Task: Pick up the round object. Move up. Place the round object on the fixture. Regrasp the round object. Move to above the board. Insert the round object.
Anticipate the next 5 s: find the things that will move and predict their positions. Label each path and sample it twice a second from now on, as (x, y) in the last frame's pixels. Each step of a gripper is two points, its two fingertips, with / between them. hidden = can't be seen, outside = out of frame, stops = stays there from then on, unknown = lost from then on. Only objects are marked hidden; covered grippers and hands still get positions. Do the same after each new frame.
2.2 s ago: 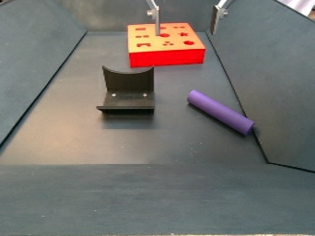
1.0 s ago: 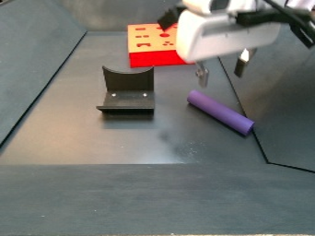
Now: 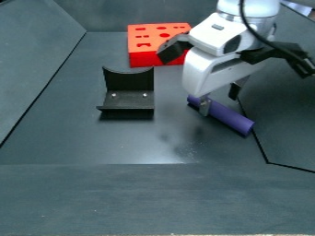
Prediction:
purple cylinder: (220, 112) (220, 112) (219, 116) (220, 113) (222, 110) (225, 101) (227, 89) (232, 74) (238, 55) (227, 45) (212, 39)
gripper: (205, 112)/(229, 99) (190, 113)/(214, 101) (194, 113)/(209, 105) (198, 109)/(209, 104) (200, 108)/(211, 102) (201, 100)/(212, 94) (203, 87)/(214, 81) (205, 72)/(218, 66) (209, 55)/(222, 50) (214, 34)/(228, 30) (194, 32)/(213, 31)

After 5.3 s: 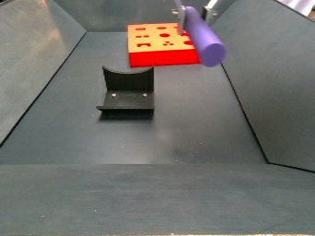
purple cylinder: (202, 35) (176, 36) (154, 25) (142, 27) (130, 29) (131, 32) (132, 47) (132, 68) (131, 72) stops
gripper: (180, 32)/(200, 33) (158, 33)/(179, 35) (143, 23)/(161, 24) (130, 17)/(148, 18) (120, 15)/(138, 15) (121, 12)/(139, 12) (122, 34)/(139, 33) (124, 55)/(139, 55) (111, 42)/(146, 42) (107, 14)/(146, 13) outside

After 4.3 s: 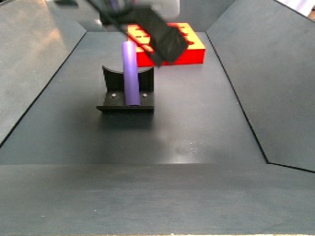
gripper: (108, 26)/(146, 25) (103, 0)/outside outside outside outside outside outside outside (105, 12)/(146, 8) (109, 43)/(146, 41) (120, 57)/(136, 56)

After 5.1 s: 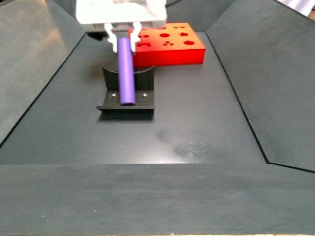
purple cylinder: (126, 71) (109, 44) (96, 11) (115, 2) hidden hidden hidden (171, 2) (168, 8) (169, 13) (168, 16)
gripper: (117, 54)/(133, 53) (101, 23)/(119, 23) outside outside outside outside outside outside outside outside outside

